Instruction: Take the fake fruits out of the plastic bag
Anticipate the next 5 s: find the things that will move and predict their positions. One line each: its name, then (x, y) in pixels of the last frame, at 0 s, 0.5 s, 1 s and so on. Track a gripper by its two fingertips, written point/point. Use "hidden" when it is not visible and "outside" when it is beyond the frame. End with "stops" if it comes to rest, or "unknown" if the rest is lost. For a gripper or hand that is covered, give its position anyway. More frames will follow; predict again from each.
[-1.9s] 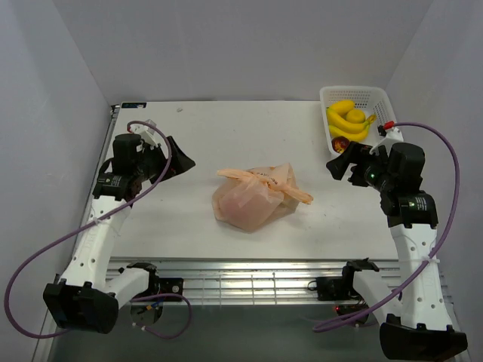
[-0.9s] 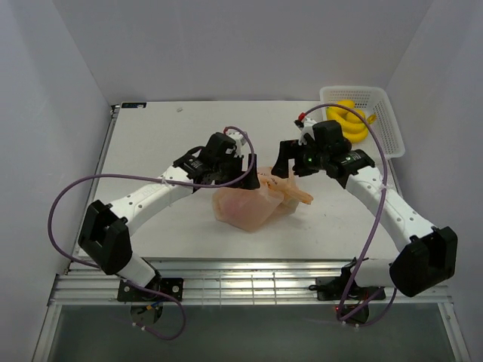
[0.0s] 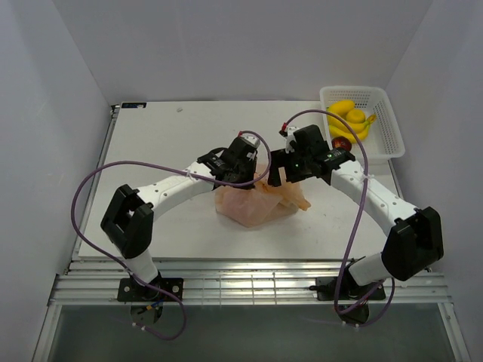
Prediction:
peach plastic bag with banana print: (260, 197) (258, 197) (258, 196) (270, 184) (267, 178) (265, 182) (264, 185) (268, 182) stops
robot's left gripper: (252, 186)/(252, 186) (256, 186)/(256, 186) (258, 187)/(258, 187) (240, 187)/(240, 187) (219, 177)/(219, 177) (214, 179)/(235, 180) (230, 186)/(251, 195) (245, 191)/(268, 202) (248, 181)/(276, 184) (221, 165)/(250, 161) (234, 144)/(262, 144)
robot's right gripper: (268, 182)/(290, 176) (265, 184)/(284, 177) (275, 178)/(275, 178) (317, 165)/(317, 165) (318, 163)/(318, 163) (300, 164)/(321, 158) (267, 181)/(280, 163) (274, 155)/(274, 155) (277, 146)/(277, 146) stops

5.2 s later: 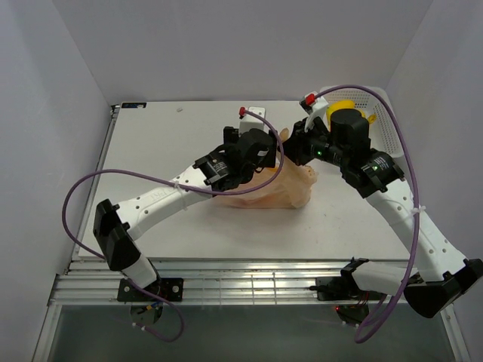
peach plastic bag with banana print: (268, 179) (269, 173) (246, 120) (242, 138) (241, 164) (239, 163) stops
robot's left gripper: (240, 146)/(268, 149) (238, 135)/(238, 135) (196, 48)/(196, 48) (214, 133)/(214, 133) (219, 159)/(219, 159) (221, 162)/(221, 162) stops
robot's right gripper: (278, 147)/(278, 147) (284, 144)/(284, 144) (303, 70)/(303, 70) (288, 144)/(292, 142) (281, 162)/(296, 147) (234, 178)/(246, 166) (227, 172)/(243, 164) (233, 174)/(247, 162) (223, 182)/(238, 173) (229, 172)/(245, 165) (229, 166)/(249, 160)

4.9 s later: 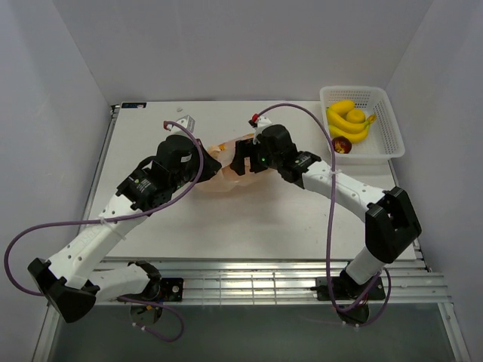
peach plastic bag with banana print: (236, 164) (237, 162) (235, 161) (230, 163) (228, 165) (229, 165) (236, 170) (252, 176) (256, 188) (258, 192) (260, 191)
fake orange: hidden hidden hidden hidden hidden hidden (234, 166) (253, 181) (270, 156) (331, 128) (361, 138)
robot's left gripper: (220, 164)/(220, 164) (224, 165)/(224, 165) (228, 170)/(228, 170) (232, 173)/(232, 173) (231, 176)/(231, 176) (225, 173)/(225, 173) (219, 174)/(219, 174) (224, 178)/(224, 178) (230, 196)/(230, 196) stops
robot's right gripper: (231, 166)/(250, 160) (226, 161)/(247, 157) (214, 168)/(234, 162) (209, 162)/(228, 156) (210, 165)/(224, 160) (209, 163)/(224, 156) (230, 172)/(244, 163) (248, 210)/(257, 196) (258, 190)/(269, 173) (328, 112)/(348, 113) (354, 126)/(375, 133)

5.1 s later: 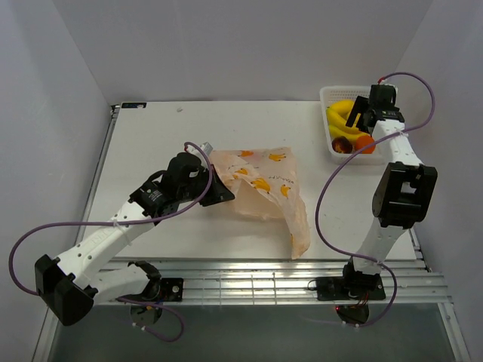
peach plastic bag with banana print: (260, 191) (260, 191) (261, 191) (261, 183) (260, 176) (253, 171) (241, 168) (236, 169) (248, 173) (253, 178) (254, 179)
bright red fake apple: hidden hidden hidden hidden hidden hidden hidden hidden hidden (282, 154) (316, 129)
robot's left gripper: (234, 196)/(234, 196) (234, 195)/(234, 195) (236, 190)/(236, 190) (238, 189)/(238, 189) (245, 183)/(245, 183) (249, 175)/(249, 175) (249, 178)/(249, 178) (246, 180)/(246, 180) (239, 179)/(239, 179) stops
robot's right gripper: (354, 125)/(377, 132) (294, 132)/(312, 129) (248, 222)/(255, 208) (249, 196)/(269, 192) (241, 174)/(263, 170) (229, 166)/(251, 161) (223, 172)/(243, 167) (221, 177)/(238, 171) (234, 181)/(250, 171) (262, 183)/(279, 169) (326, 118)/(350, 120)

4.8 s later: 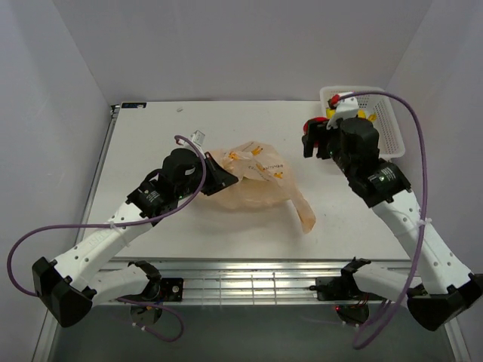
peach plastic bag with banana print: (254, 179) (255, 179) (255, 178) (255, 178) (256, 178) (240, 175) (244, 174) (235, 173) (225, 173) (223, 174) (233, 175)
bright red fake apple: (316, 129) hidden hidden (385, 145) stops
robot's left gripper: (237, 179)/(237, 179) (241, 178)/(241, 178) (242, 177)/(242, 177) (242, 177)/(242, 177) (244, 179)/(244, 179) (248, 183)/(248, 183) (251, 178)/(251, 178) (251, 180)/(251, 180) (247, 179)/(247, 179) (242, 180)/(242, 180) (240, 182)/(240, 182)
robot's right gripper: (303, 138)/(327, 134) (350, 118)/(372, 122) (347, 113)/(372, 118) (274, 179)/(281, 168) (257, 209)/(263, 197) (245, 176)/(263, 172) (234, 180)/(254, 173) (227, 161)/(247, 156) (223, 166)/(243, 160) (224, 169)/(239, 164) (231, 172)/(246, 166)

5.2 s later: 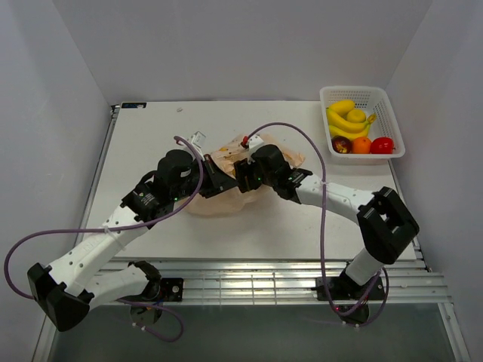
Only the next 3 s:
peach plastic bag with banana print: (239, 175) (247, 176) (251, 174) (245, 179) (237, 183) (225, 188) (217, 195)
yellow-green fake mango: (239, 172) (258, 173) (315, 121) hidden hidden (387, 129) hidden
robot's left gripper: (237, 182)/(237, 182) (236, 181)/(236, 181) (236, 190)/(236, 190) (229, 203)/(229, 203) (213, 207)/(213, 207) (177, 214)/(200, 200) (170, 186)/(194, 172)
robot's right gripper: (235, 182)/(249, 174) (253, 187)/(267, 175) (304, 131)/(324, 128) (351, 121)/(369, 126) (349, 121)/(372, 128) (340, 119)/(364, 125) (335, 124)/(360, 127)

